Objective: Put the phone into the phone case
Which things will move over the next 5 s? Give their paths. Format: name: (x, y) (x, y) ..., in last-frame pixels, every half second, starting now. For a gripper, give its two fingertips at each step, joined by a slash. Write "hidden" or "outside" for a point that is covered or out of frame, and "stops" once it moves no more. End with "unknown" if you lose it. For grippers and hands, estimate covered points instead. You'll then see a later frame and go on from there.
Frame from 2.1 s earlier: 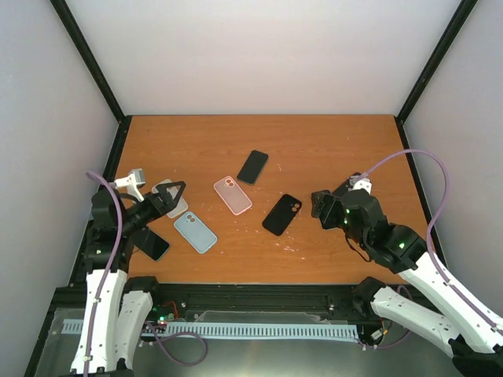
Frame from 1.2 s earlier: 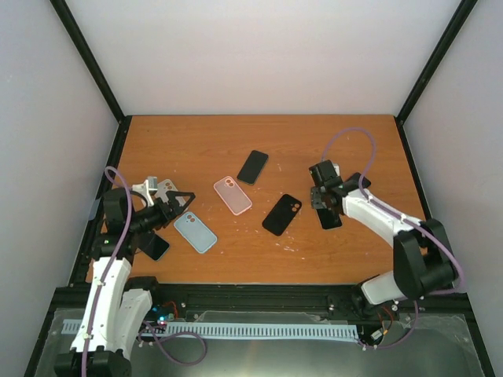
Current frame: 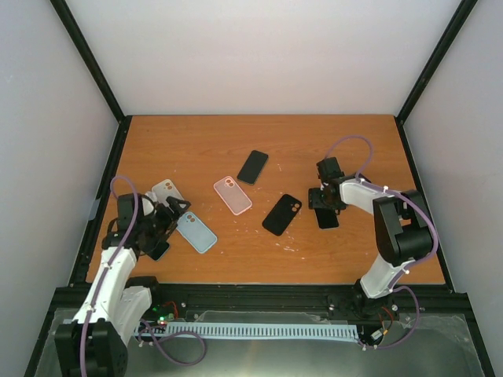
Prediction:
light blue phone case: (196, 232) (196, 232) (196, 232) (196, 232) (202, 230) (227, 234) (242, 240) stops
black phone with silver edge: (325, 210) (322, 213) (318, 212) (313, 209) (296, 214) (273, 226) (259, 234) (251, 238) (243, 242) stops
robot's left gripper: (177, 224)/(189, 204) (181, 235)/(189, 219) (182, 233)/(188, 224) (175, 234)/(181, 225) (181, 231)/(181, 231) (215, 224)/(215, 224) (227, 236)/(237, 231) (210, 226)/(224, 215) (212, 231)/(223, 221) (216, 233)/(223, 226) (224, 242)/(231, 236)
robot's right gripper: (312, 203)/(331, 204) (310, 206)/(329, 209) (309, 201)/(329, 204) (303, 200)/(323, 202) (288, 203)/(307, 205) (263, 213)/(281, 214) (243, 229)/(260, 230) (229, 230)/(245, 232) (230, 235)/(247, 236) (231, 234)/(248, 235) (235, 232)/(253, 232)

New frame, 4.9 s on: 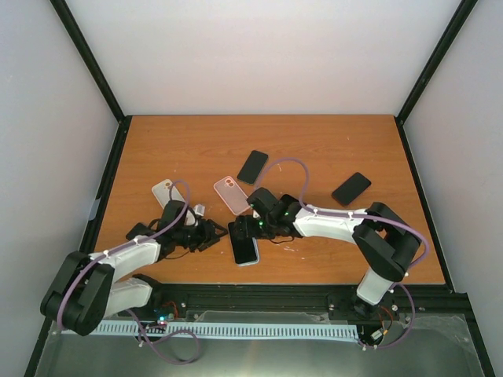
robot's left gripper: (220, 239)/(228, 232) (227, 242)/(233, 236) (232, 237)/(236, 234) (235, 235)/(237, 233) (236, 235)/(237, 234) (232, 235)/(239, 229) (229, 231)/(235, 227) (228, 238)/(231, 236) (225, 239)/(229, 236) (223, 239)/(230, 234) (218, 213)/(227, 208)
robot's right gripper: (232, 232)/(252, 232) (248, 237)/(261, 237) (249, 237)/(256, 237) (252, 238)/(255, 238) (251, 238)/(255, 238) (250, 238)/(255, 239) (247, 238)/(253, 240) (243, 236)/(249, 238) (239, 234)/(244, 237) (239, 240)/(240, 240) (245, 225)/(245, 225)

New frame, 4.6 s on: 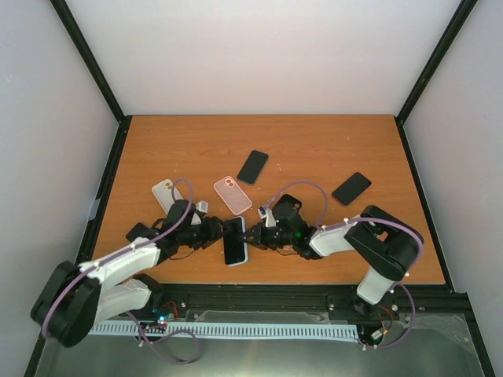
light blue phone case: (235, 241) (238, 238) (240, 236) (240, 236) (241, 234) (244, 224) (250, 206) (249, 205) (244, 215) (243, 222) (244, 229)
black phone with silver edge: (234, 241) (238, 238) (240, 236) (240, 236) (241, 234) (244, 224) (250, 205) (249, 204) (244, 214) (243, 222) (244, 229)
robot's left gripper: (222, 235)/(232, 228) (221, 211)/(227, 208) (226, 215)/(224, 216) (227, 215)/(227, 214) (227, 212)/(227, 212) (227, 213)/(228, 212) (233, 224)/(233, 223) (234, 221)/(234, 221) (231, 216)/(232, 216) stops
robot's right gripper: (239, 238)/(241, 239) (247, 226)/(247, 225) (249, 233)/(249, 233) (249, 234)/(249, 234) (249, 232)/(249, 232) (253, 221)/(253, 221) (257, 205)/(257, 206) (256, 205)/(256, 205) (250, 216)/(250, 216) (250, 222)/(250, 222) (252, 228)/(251, 228)

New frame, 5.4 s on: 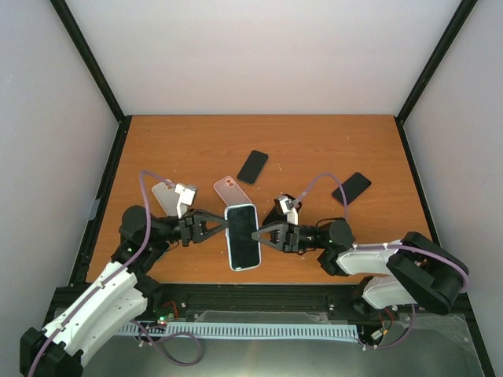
light blue phone case: (243, 237) (248, 242) (250, 241) (246, 237) (245, 236) (245, 235) (244, 232) (244, 232) (245, 230) (246, 226) (251, 227)
black phone with silver edge: (243, 237) (248, 242) (250, 241) (246, 237) (245, 236) (245, 235) (244, 232) (244, 232) (245, 230) (246, 226) (251, 227)
robot's left gripper: (228, 223)/(228, 224) (226, 225)/(225, 227) (227, 217)/(223, 226) (228, 220)/(227, 224) (227, 224)/(227, 224) (228, 218)/(224, 228) (228, 221)/(227, 223) (228, 223)/(228, 223) (229, 218)/(229, 218) (228, 213)/(229, 215) (227, 213)/(229, 216)
robot's right gripper: (252, 235)/(251, 235) (260, 239)/(259, 238) (259, 238)/(258, 238) (253, 234)/(252, 234) (255, 234)/(254, 233) (256, 234)/(255, 233) (253, 230)/(252, 230) (253, 231)/(252, 231) (254, 228)/(253, 228) stops

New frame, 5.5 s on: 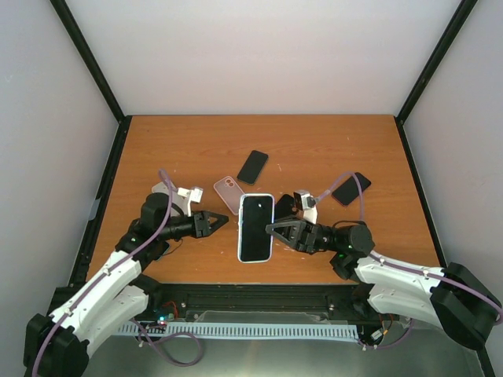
light blue phone case: (256, 228) (247, 232) (244, 229) (250, 212) (254, 197) (253, 191) (244, 205) (247, 210) (267, 194) (287, 178) (295, 172)
black phone with silver edge: (256, 228) (247, 232) (244, 229) (250, 211) (254, 195) (253, 191) (244, 205) (247, 210) (267, 194) (287, 178) (295, 172)
robot's left gripper: (222, 218)/(228, 219) (229, 211)/(229, 218) (232, 203)/(232, 204) (232, 201)/(235, 202) (234, 217)/(236, 216) (235, 209)/(235, 209) (231, 205)/(237, 204) (231, 206)/(235, 205) (214, 207)/(232, 203) (202, 219)/(223, 209) (198, 202)/(219, 193)
robot's right gripper: (266, 227)/(265, 226) (256, 230)/(255, 229) (253, 228)/(252, 227) (255, 217)/(255, 216) (261, 197)/(262, 197) (259, 192)/(260, 192) (252, 204)/(253, 204) (254, 209)/(255, 209) (291, 173)/(292, 173) (297, 168)/(301, 171) (305, 165)/(318, 175)

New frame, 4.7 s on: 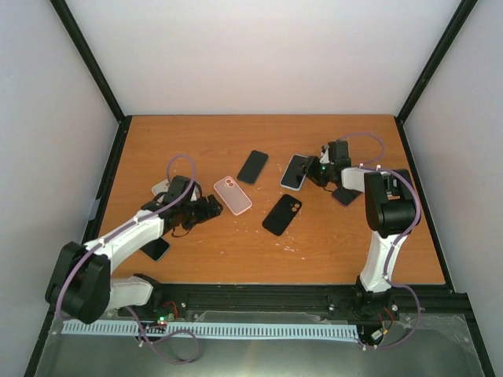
black phone with purple edge: (351, 188) (351, 188) (351, 188) (351, 190) (351, 194) (340, 210) (325, 221) (310, 218) (283, 223) (259, 229) (250, 236)
black phone case: (282, 214) (282, 214) (282, 214) (282, 214) (282, 214) (282, 214) (279, 216) (271, 220) (253, 235) (253, 240) (253, 240)
robot's left gripper: (201, 217)/(222, 207) (198, 200)/(219, 190) (201, 201)/(223, 192) (206, 207)/(226, 200) (232, 201)/(247, 198) (260, 207)/(273, 207) (268, 215)/(277, 215) (263, 227)/(263, 227) (238, 248)/(242, 247) (222, 232)/(235, 222) (207, 228)/(222, 217)
robot's right gripper: (297, 167)/(306, 174) (316, 168)/(332, 179) (342, 179)/(361, 194) (343, 184)/(361, 199) (343, 185)/(359, 198) (334, 205)/(352, 215) (315, 214)/(334, 223) (302, 214)/(319, 222) (277, 220)/(295, 225) (245, 225)/(263, 229) (240, 233)/(258, 238)

